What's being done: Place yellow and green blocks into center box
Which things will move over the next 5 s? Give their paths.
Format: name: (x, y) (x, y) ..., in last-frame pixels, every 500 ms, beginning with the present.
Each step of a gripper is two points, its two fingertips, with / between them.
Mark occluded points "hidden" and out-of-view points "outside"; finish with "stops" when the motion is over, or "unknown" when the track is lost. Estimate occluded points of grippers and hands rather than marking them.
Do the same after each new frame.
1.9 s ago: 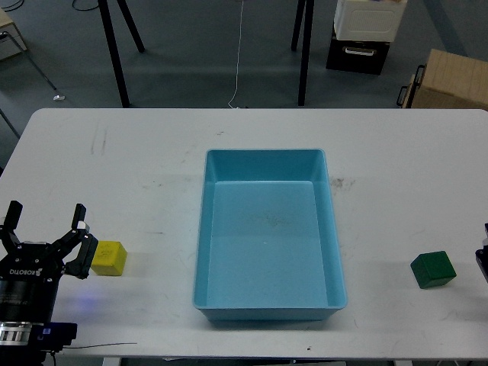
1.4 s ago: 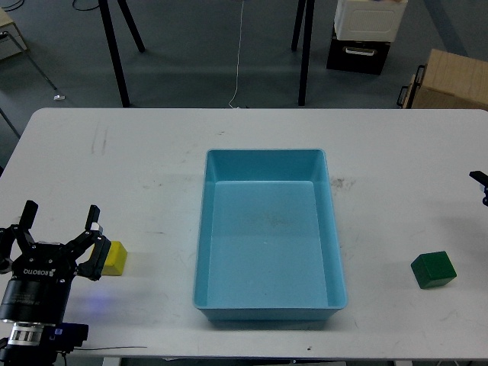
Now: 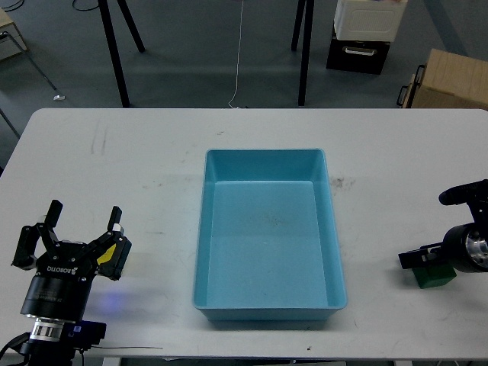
green block: (433, 270) (434, 270) (401, 256) (302, 226) (246, 218) (240, 223) stops
left gripper: (57, 201)/(117, 207) (66, 202)/(124, 208) (70, 202)/(127, 210) (71, 203)/(128, 211) (72, 205)/(129, 212) (74, 202)/(131, 210) (77, 194)/(134, 205) (77, 188)/(135, 200) (73, 185)/(131, 197) outside (0, 44)/(24, 59)
right gripper: (408, 255)/(401, 262) (417, 264)/(414, 273) (388, 253)/(386, 265) (289, 228)/(286, 241) (234, 220)/(230, 231) (248, 146)/(251, 141) (278, 27)/(294, 0) (470, 130)/(486, 122) (453, 176)/(486, 169) (442, 217)/(486, 210) (438, 220)/(486, 213)

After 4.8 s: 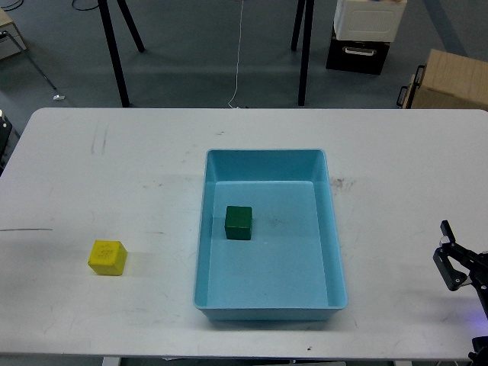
yellow block: (108, 258) (108, 258) (108, 258) (108, 258) (108, 258) (106, 258) (101, 259) (96, 259) (128, 222) (224, 199) (232, 203)
left gripper: outside (95, 37)/(102, 78) (181, 111)/(174, 150) (172, 213)/(168, 222) (144, 215)/(140, 225) (127, 232)/(124, 241) (119, 243)/(118, 253) (112, 253)/(112, 263) (144, 219)/(142, 227) (243, 198)/(240, 208) (252, 202)/(248, 212)
right gripper: (445, 222)/(486, 215) (435, 219)/(486, 212) (438, 223)/(486, 216) (438, 230)/(486, 222) (425, 235)/(484, 226) (420, 235)/(478, 225) (420, 237)/(478, 227) (420, 239)/(478, 229) (421, 241)/(479, 231) (423, 245)/(480, 236) (421, 246)/(477, 236)

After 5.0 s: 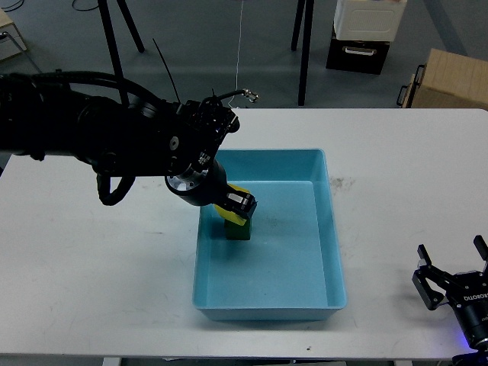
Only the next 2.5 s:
yellow block: (233, 204) (274, 238) (283, 245) stops
left gripper: (252, 202)/(249, 212) (271, 149)/(271, 158) (224, 39)/(237, 61) (104, 14)/(143, 47) (0, 79)/(67, 102) (0, 160)/(60, 162)
right gripper: (421, 246)/(477, 236) (424, 246)/(480, 238) (432, 219)/(486, 212) (438, 194)/(486, 189) (446, 205)/(486, 199) (457, 229)/(486, 223)

